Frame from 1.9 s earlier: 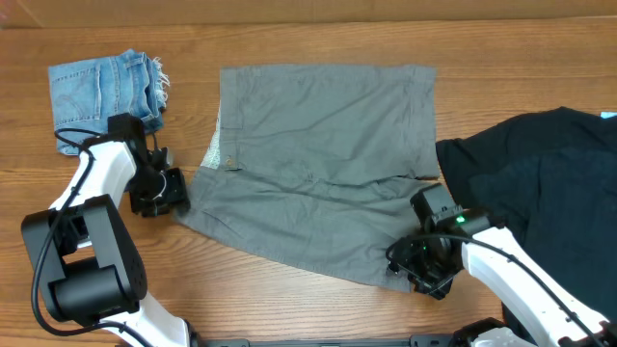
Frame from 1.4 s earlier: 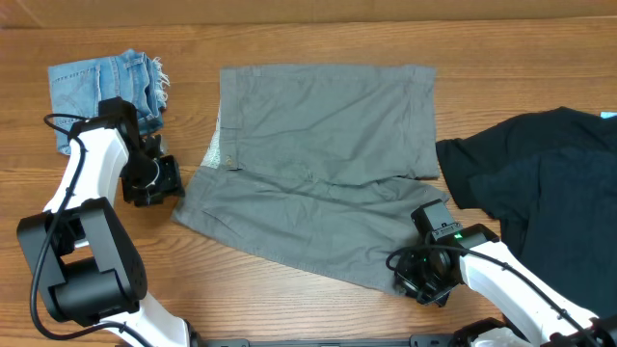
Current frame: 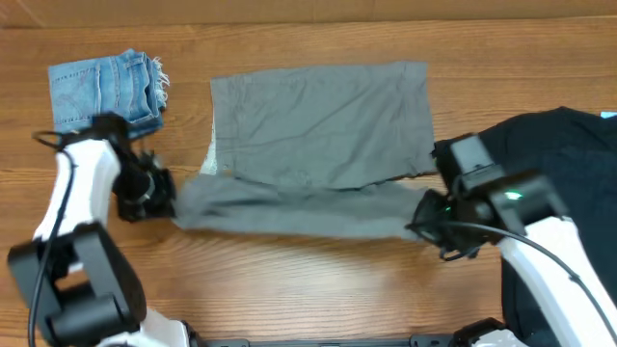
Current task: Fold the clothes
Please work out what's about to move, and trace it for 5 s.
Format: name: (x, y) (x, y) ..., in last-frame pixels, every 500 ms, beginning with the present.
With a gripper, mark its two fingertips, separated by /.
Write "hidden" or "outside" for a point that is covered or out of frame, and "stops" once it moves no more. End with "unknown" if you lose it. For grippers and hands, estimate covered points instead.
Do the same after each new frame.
grey shorts: (313, 152) (309, 162) (302, 171) (294, 170) (294, 170) (294, 174) (290, 194) (278, 197) stops
robot's left gripper: (172, 214)/(172, 214) (131, 184)/(131, 184) (133, 171)/(134, 171) (133, 165)/(163, 155) (148, 197)/(179, 185) (177, 202)/(184, 200) (150, 211)/(152, 211) (138, 209)/(161, 198) stops
robot's right gripper: (423, 234)/(423, 234) (453, 200)/(453, 200) (429, 150)/(430, 151) (417, 121)/(456, 144) (422, 164)/(461, 180) (392, 191)/(408, 199) (400, 218)/(440, 236) (380, 200)/(403, 213) (369, 191)/(382, 199) (390, 129)/(404, 156) (371, 179)/(391, 203)

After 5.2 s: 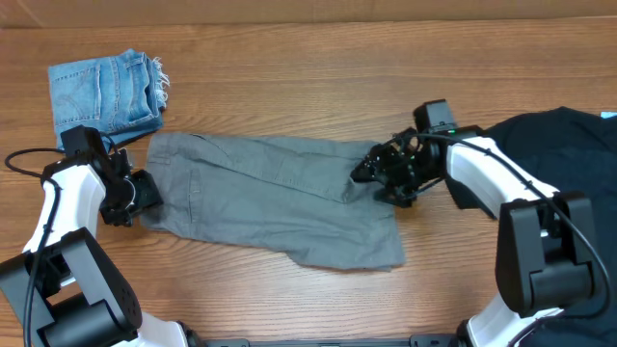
grey shorts: (278, 197) (278, 197) (278, 197) (281, 197) (285, 197) (285, 197) (285, 198) (290, 196) (296, 194) (302, 196) (307, 199)
robot's left gripper: (140, 211)/(161, 200) (140, 211)/(161, 200) (140, 211)/(161, 200) (140, 211)/(161, 200) (140, 211)/(161, 200) (142, 212)/(164, 201) (173, 175)/(182, 172) (186, 209)/(196, 207) (194, 205)/(203, 203) (200, 191)/(211, 189) (194, 205)/(209, 203)
robot's right gripper: (353, 175)/(375, 194) (348, 173)/(368, 194) (354, 166)/(378, 185) (362, 180)/(363, 180) (387, 150)/(387, 150) (411, 141)/(421, 156) (383, 167)/(389, 170) (389, 165)/(391, 167) (398, 173)/(406, 177) (351, 229)/(366, 228) (395, 245)/(408, 250)

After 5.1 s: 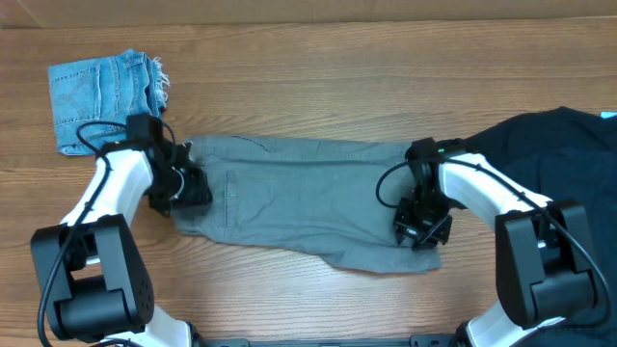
grey shorts: (308, 200) (308, 200) (309, 201) (313, 209) (302, 206) (282, 196) (308, 218) (301, 210) (299, 208) (299, 208) (307, 209)
robot's left gripper: (188, 203)/(209, 199) (164, 194)/(202, 180) (192, 188)/(220, 179) (219, 190)/(220, 190) (164, 147)/(164, 147) (261, 149)/(262, 149) (309, 193)/(323, 196) (273, 176)/(297, 181) (237, 169)/(264, 171) stops
robot's right gripper: (400, 243)/(412, 248) (358, 202)/(379, 207) (351, 218)/(366, 223) (358, 224)/(367, 228) (375, 201)/(384, 206) (389, 197)/(399, 203) (391, 196)/(403, 203) (365, 193)/(384, 199) (317, 225)/(348, 229) (319, 217)/(338, 221) (335, 219)/(336, 220)

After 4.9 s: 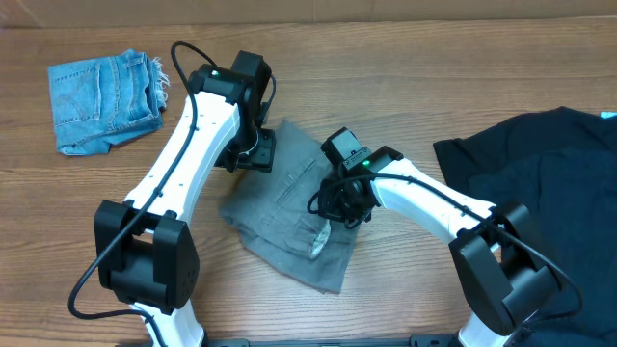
grey shorts: (299, 207) (328, 217) (348, 226) (347, 228) (342, 231) (327, 230) (328, 227) (326, 217) (320, 202) stops
robot's left gripper: (237, 167)/(264, 170) (238, 165)/(266, 168) (236, 164)/(268, 167) (279, 173)/(288, 174) (288, 243)/(294, 245) (253, 197)/(286, 198) (279, 214)/(279, 214) (273, 234)/(273, 234) (256, 149)/(275, 147) (236, 192)/(278, 186) (267, 220)/(301, 204)
robot's right gripper: (328, 216)/(328, 217) (364, 220)/(364, 220) (392, 240)/(410, 245) (379, 210)/(390, 214) (379, 238)/(388, 241) (379, 239)/(388, 242) (379, 215)/(386, 217) (381, 185)/(391, 188) (360, 186)/(372, 189) (362, 204)/(369, 207) (362, 204)/(369, 207)

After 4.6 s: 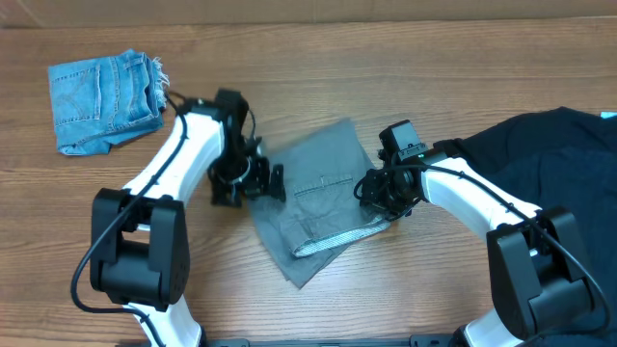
grey shorts: (318, 198) (322, 199) (323, 206) (250, 137) (144, 61) (121, 85) (117, 92) stops
robot's left gripper: (242, 207)/(284, 199) (276, 219)/(307, 198) (296, 220)/(297, 219) (241, 128)/(243, 127) (145, 49)/(146, 48) (82, 104)/(97, 80) (37, 162)/(54, 121) (133, 96)/(198, 114) (148, 155)/(217, 174) (152, 151)/(220, 168) (158, 146)/(224, 162)
robot's right gripper: (362, 204)/(369, 207) (362, 204)/(369, 206) (368, 214)/(371, 215) (377, 170)/(382, 172) (378, 176)/(383, 178) (380, 181)/(385, 183) (380, 181)/(385, 183) (418, 130)/(437, 132) (447, 186)/(504, 179) (450, 197)/(509, 192) (422, 229)/(473, 183)

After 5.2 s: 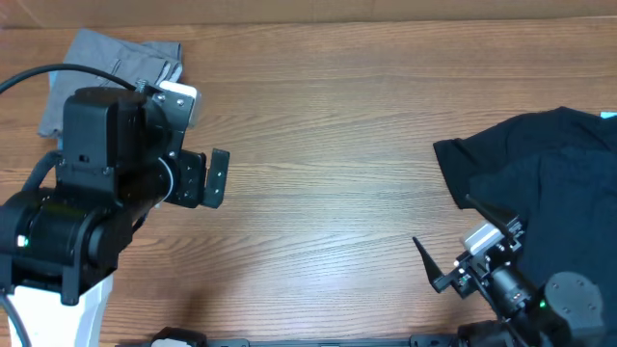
robot's left gripper: (161, 143)/(226, 159) (169, 138)/(232, 153) (178, 135)/(237, 149) (181, 135)/(239, 148) (147, 112)/(218, 127) (142, 171)/(207, 178) (168, 193)/(224, 200) (176, 201)/(229, 208) stops
robot's right gripper: (416, 238)/(464, 198) (401, 229)/(448, 196) (396, 226)/(440, 195) stops

